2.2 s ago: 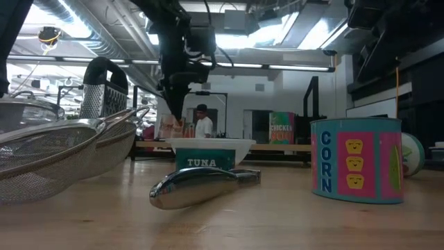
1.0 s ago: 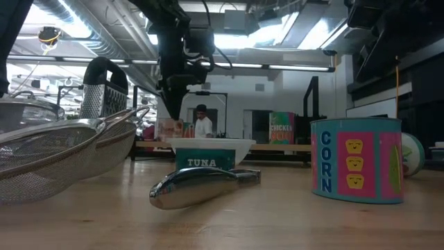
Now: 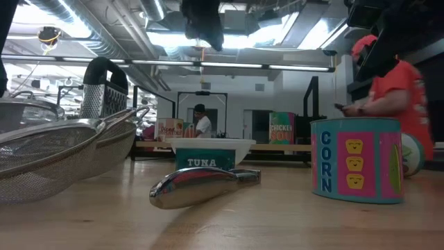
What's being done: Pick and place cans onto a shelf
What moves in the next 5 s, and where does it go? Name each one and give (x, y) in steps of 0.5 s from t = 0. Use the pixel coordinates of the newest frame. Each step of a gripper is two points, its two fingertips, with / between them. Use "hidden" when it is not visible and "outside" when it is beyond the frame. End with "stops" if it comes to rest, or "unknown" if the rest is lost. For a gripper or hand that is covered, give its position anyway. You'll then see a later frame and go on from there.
teal tuna can: (205, 165) (205, 165) (205, 165) (205, 165) (205, 165) (199, 165) (225, 133) (246, 83) (232, 99) (210, 131) (205, 136)
robot's left gripper: (222, 48)/(223, 44) (208, 3)/outside (204, 68)/(202, 62) (204, 143)/(202, 145) (207, 149)/(206, 151) (198, 159)/(197, 160) (216, 133)/(216, 133) (246, 61)/(246, 61) (228, 92)/(227, 92) (208, 124)/(207, 124) (197, 134)/(197, 134)

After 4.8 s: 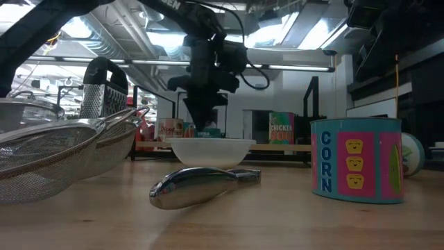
robot's left gripper: (198, 133)/(198, 133) (195, 134)/(195, 134) (197, 134)/(194, 134) (197, 133)/(194, 132) (201, 113)/(198, 113) (198, 50)/(195, 47) (174, 36)/(170, 31) (172, 42)/(167, 36) (179, 34)/(175, 28) (177, 32)/(172, 26) (177, 32)/(172, 26)
robot's right gripper: (366, 68)/(358, 80) (366, 68)/(358, 80) (366, 68)/(358, 80) (366, 68)/(358, 80) (366, 68)/(359, 81) (360, 61)/(355, 76) (343, 18)/(334, 44) (351, 17)/(336, 53) (355, 16)/(333, 56) (353, 98)/(338, 118) (355, 122)/(342, 134)

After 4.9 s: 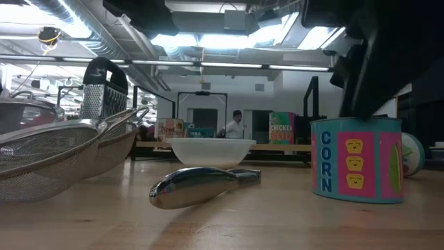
pink and blue corn can: (357, 160) (358, 160) (351, 153) (319, 122) (290, 112) (262, 107) (240, 106) (246, 121) (248, 128) stops
robot's left gripper: (177, 31)/(172, 25) (177, 32)/(172, 26) (177, 32)/(172, 26) (180, 35)/(176, 29) (182, 36)/(178, 31) (182, 36)/(178, 31) (184, 39)/(182, 35) (187, 40)/(184, 37) (191, 47)/(190, 44) (193, 52)/(192, 49) (217, 29)/(218, 26)
robot's right gripper: (352, 118)/(339, 132) (357, 128)/(347, 136) (353, 132)/(352, 132) (328, 101)/(327, 102) (263, 47)/(262, 47) (237, 73)/(237, 73) (242, 95)/(242, 95) (250, 115)/(250, 115) (250, 114)/(249, 115) (250, 114)/(249, 115) (262, 57)/(261, 59)

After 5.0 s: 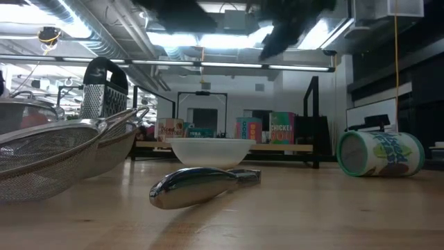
pink and blue corn can: (248, 131) (248, 131) (248, 131) (248, 131) (248, 131) (248, 131) (248, 131) (246, 128) (241, 123) (213, 129) (212, 132)
robot's left gripper: (217, 29)/(218, 26) (247, 20)/(249, 17) (266, 67)/(267, 66) (253, 100)/(254, 99) (252, 118)/(253, 118) (253, 113)/(254, 114) (250, 117)/(251, 118) (249, 118)/(249, 118) (244, 109)/(245, 109) (214, 119)/(214, 119) (216, 120)/(216, 120)
robot's right gripper: (262, 57)/(261, 59) (305, 21)/(302, 23) (321, 43)/(318, 46) (331, 54)/(328, 56) stops

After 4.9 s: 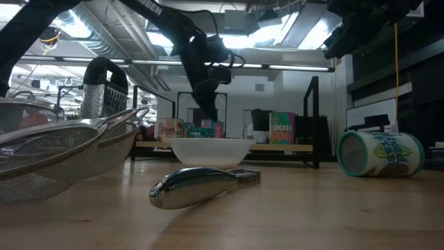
white mixed vegetables can: (380, 154) (380, 154) (380, 154) (380, 154) (380, 154) (380, 154) (379, 154) (372, 154) (366, 153) stops
robot's left gripper: (216, 120)/(216, 120) (216, 120)/(217, 120) (220, 101)/(221, 101) (221, 46)/(221, 44) (229, 31)/(230, 29) (230, 31)/(230, 29) (230, 31)/(230, 28) (230, 31)/(230, 28) (229, 36)/(229, 33) (255, 68)/(255, 65) (295, 119)/(297, 117)
robot's right gripper: (331, 54)/(328, 56) (331, 54)/(328, 56) (347, 53)/(344, 56) (388, 67)/(386, 71) (398, 97)/(397, 103) (410, 114)/(409, 120) (411, 125)/(411, 130) (404, 141)/(403, 146) (396, 134)/(396, 140) (395, 133)/(394, 139) (392, 130)/(391, 136)

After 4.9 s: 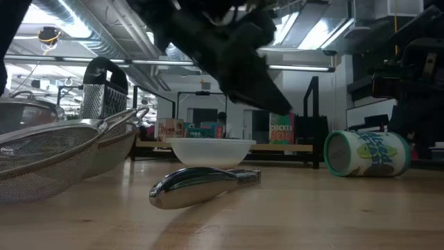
white mixed vegetables can: (367, 153) (367, 153) (365, 153) (357, 153) (351, 153) (341, 149) (335, 130) (345, 99) (370, 112) (379, 128) (383, 143)
robot's left gripper: (288, 111)/(290, 109) (315, 135)/(318, 135) (314, 138)/(317, 137) stops
robot's right gripper: (392, 130)/(391, 136) (392, 129)/(391, 135) (390, 132)/(389, 142) (378, 131)/(378, 141) (366, 128)/(366, 139) (361, 134)/(361, 137) (354, 107)/(353, 107) (363, 76)/(363, 76) (392, 85)/(392, 85) (400, 117)/(400, 117) (397, 126)/(396, 126)

